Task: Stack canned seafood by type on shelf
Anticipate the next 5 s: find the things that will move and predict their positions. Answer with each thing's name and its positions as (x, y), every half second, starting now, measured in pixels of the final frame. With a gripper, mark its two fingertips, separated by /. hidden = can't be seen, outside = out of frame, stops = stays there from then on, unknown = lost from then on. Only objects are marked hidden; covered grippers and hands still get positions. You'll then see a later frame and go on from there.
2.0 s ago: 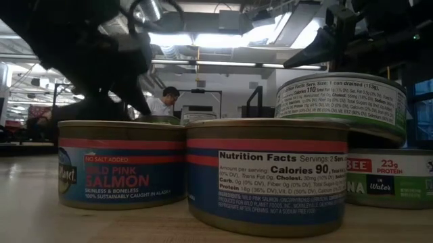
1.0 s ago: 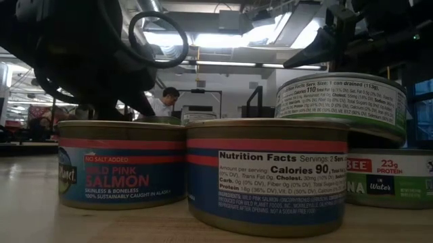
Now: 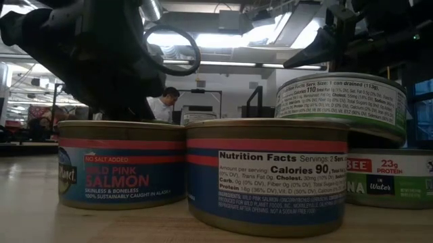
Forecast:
green-label tuna can: (150, 130) (156, 126) (158, 112) (160, 112) (161, 116) (163, 119) (164, 119) (164, 118) (166, 116) (168, 119) (168, 120)
robot's left gripper: (156, 128)/(154, 139) (160, 122)/(159, 133) (164, 104)/(163, 116) (158, 97)/(156, 108) (150, 97)/(148, 108) (152, 99)/(151, 109) (164, 102)/(163, 112) (167, 100)/(167, 109) (175, 106)/(175, 114) (176, 113)/(175, 121) (175, 113)/(174, 123)
robot's right gripper: (283, 68)/(285, 91) (283, 68)/(285, 91) (283, 68)/(285, 91) (284, 72)/(287, 95) (284, 72)/(287, 94) (284, 72)/(287, 94) (285, 72)/(286, 94) (285, 73)/(286, 94) (287, 79)/(289, 100) stops

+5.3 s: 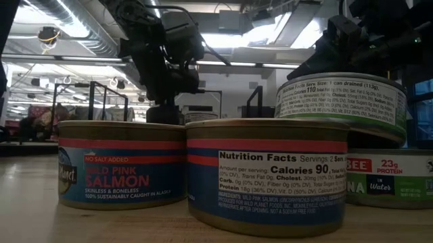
robot's left gripper: (174, 112)/(175, 125) (175, 102)/(177, 115) (176, 79)/(182, 86) (162, 89)/(181, 70) (128, 111)/(158, 94) (125, 139)/(154, 122) (134, 146)/(162, 128) (135, 145)/(163, 127) (132, 141)/(159, 122) (135, 139)/(161, 119) (137, 138)/(163, 117)
robot's right gripper: (287, 80)/(289, 100) (287, 80)/(289, 100) (287, 80)/(289, 100) (285, 69)/(285, 91) (283, 59)/(281, 78) (283, 58)/(281, 77) (283, 57)/(280, 76) (260, 35)/(257, 61) (224, 91)/(234, 111) (205, 127)/(222, 144) (198, 131)/(215, 148)

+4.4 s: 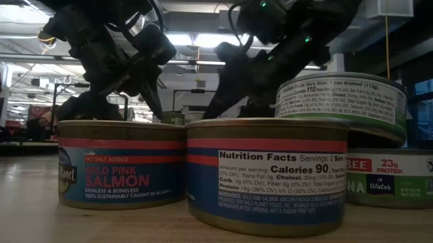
robot's left gripper: (134, 140)/(160, 120) (137, 138)/(163, 117) (137, 138)/(162, 117) (137, 138)/(162, 117) (138, 138)/(162, 117) (138, 138)/(162, 117) (140, 136)/(165, 115) (136, 137)/(162, 115) (137, 135)/(163, 114) (139, 123)/(164, 100) (130, 131)/(154, 111)
robot's right gripper: (206, 121)/(221, 139) (201, 135)/(219, 151) (203, 136)/(212, 145) (204, 137)/(211, 144) (203, 136)/(211, 144) (203, 136)/(211, 143) (198, 140)/(206, 148) (201, 144)/(202, 144) (201, 144)/(201, 144) (195, 137)/(195, 137) (186, 125)/(186, 125)

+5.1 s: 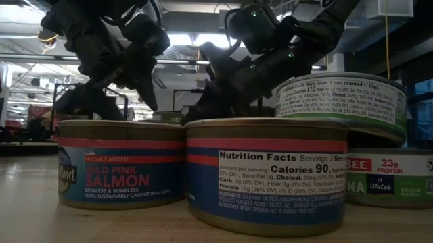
blue and pink salmon can: (164, 138) (160, 126) (159, 120) (160, 121) (162, 124) hidden hidden hidden hidden hidden hidden
robot's left gripper: (129, 132)/(154, 111) (131, 131)/(154, 111) (131, 129)/(153, 107) (133, 128)/(153, 106) (141, 127)/(155, 108) (142, 126)/(151, 107) (142, 127)/(155, 107) (139, 127)/(159, 106) stops
robot's right gripper: (185, 123)/(185, 123) (177, 109)/(177, 109) (170, 95)/(170, 95) (170, 96)/(170, 96) (171, 98)/(171, 98) (168, 90)/(168, 90) (170, 89)/(171, 89) (183, 100)/(186, 106) (206, 133)/(218, 147) (209, 132)/(217, 145) (207, 138)/(214, 149)

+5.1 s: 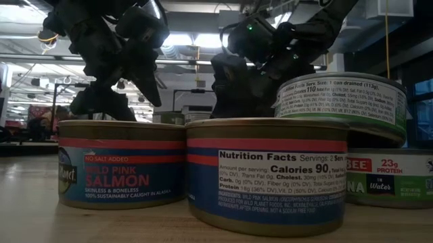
blue and pink salmon can: hidden hidden (180, 139) (184, 137) (189, 135) (194, 133) (195, 133) (196, 133) (203, 132) (205, 128) (204, 127)
robot's left gripper: (138, 128)/(158, 107) (138, 128)/(158, 107) (136, 128)/(158, 106) (147, 120)/(174, 94) (169, 115)/(193, 92) (171, 113)/(194, 97) (170, 113)/(192, 100) (172, 113)/(193, 101) (189, 116)/(209, 105) (189, 128)/(209, 118) (187, 127)/(209, 116)
robot's right gripper: (205, 139)/(213, 151) (206, 146)/(207, 148) (204, 146)/(204, 146) (210, 154)/(210, 155) (209, 153)/(209, 153) (208, 152)/(208, 152) (208, 152)/(208, 152) (208, 152)/(208, 152) (206, 149)/(206, 150) (205, 149)/(205, 149) (201, 145)/(202, 145)

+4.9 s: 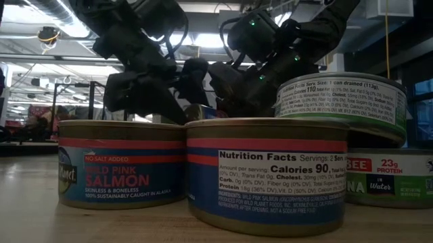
blue and pink salmon can: (204, 128) (202, 126) (200, 127) (198, 129) (196, 130) (193, 131) stops
robot's left gripper: (188, 127)/(209, 117) (184, 122)/(209, 112) (181, 113)/(207, 103) (167, 111)/(196, 105) (167, 116)/(198, 99) (163, 102)/(187, 76) (178, 76)/(176, 53) (183, 97)/(168, 90) (189, 101)/(176, 94) (192, 99)/(185, 88) (193, 97)/(182, 89)
robot's right gripper: (202, 146)/(202, 146) (196, 138)/(196, 138) (195, 135)/(195, 135) (192, 131)/(192, 131) (193, 133)/(193, 133) (195, 135)/(195, 135) stops

